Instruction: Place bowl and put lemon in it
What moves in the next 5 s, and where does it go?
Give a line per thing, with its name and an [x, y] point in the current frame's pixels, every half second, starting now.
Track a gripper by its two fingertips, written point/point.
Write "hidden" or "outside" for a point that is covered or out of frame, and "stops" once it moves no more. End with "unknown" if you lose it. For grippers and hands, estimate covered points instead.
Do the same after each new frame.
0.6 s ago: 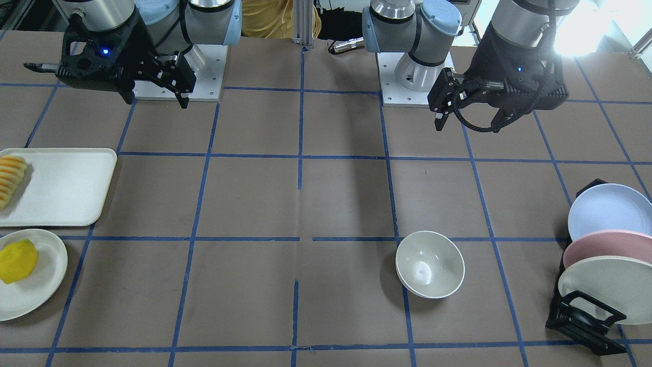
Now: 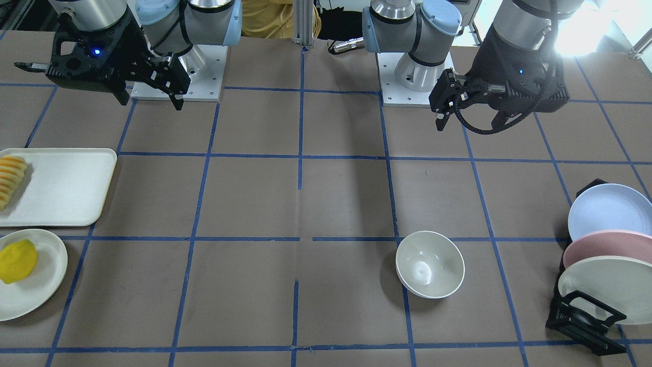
white bowl: [430, 264] [430, 264] [430, 264] [430, 264] [424, 262] [416, 259] [397, 253] [333, 239] [301, 231] stops
yellow lemon: [16, 261] [16, 261] [16, 261] [16, 261] [16, 260] [15, 259] [17, 254] [34, 235] [70, 222] [138, 221] [225, 227]
robot's left gripper: [490, 130]/[439, 129] [497, 183]/[450, 182] [494, 257]/[453, 253] [486, 274]/[448, 270] [468, 273]/[445, 271] [456, 272]/[456, 272] [432, 258]/[432, 258] [354, 239]/[354, 239] [332, 232]/[332, 232] [347, 233]/[329, 234] [427, 205]/[383, 201]
robot's right gripper: [181, 108]/[132, 104] [134, 122]/[84, 113] [45, 188]/outside [20, 245]/outside [29, 266]/outside [38, 268]/outside [32, 261]/[4, 260] [41, 238]/[12, 237] [105, 227]/[76, 223] [199, 222]/[171, 218] [261, 225]/[233, 224]

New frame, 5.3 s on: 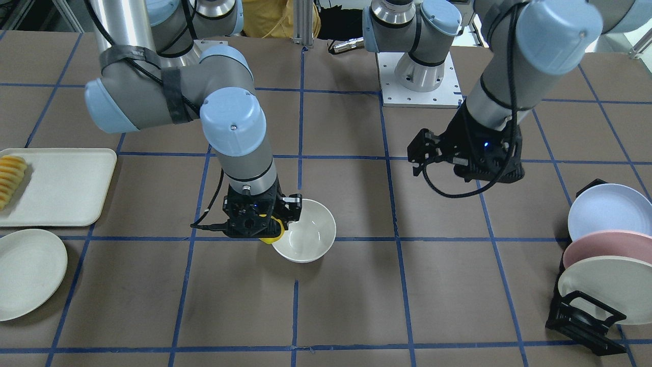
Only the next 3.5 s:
yellow lemon: [271, 229] [296, 232] [301, 235] stops
robot's left gripper: [464, 177]/[417, 172] [480, 144]/[432, 139] [480, 143]/[432, 139] stops
robot's right gripper: [289, 225]/[262, 225] [314, 228]/[289, 229] [316, 232]/[293, 233] [320, 231]/[285, 232] [301, 214]/[260, 214] [228, 173]/[181, 169] [174, 138]/[126, 132] [168, 124]/[119, 117]

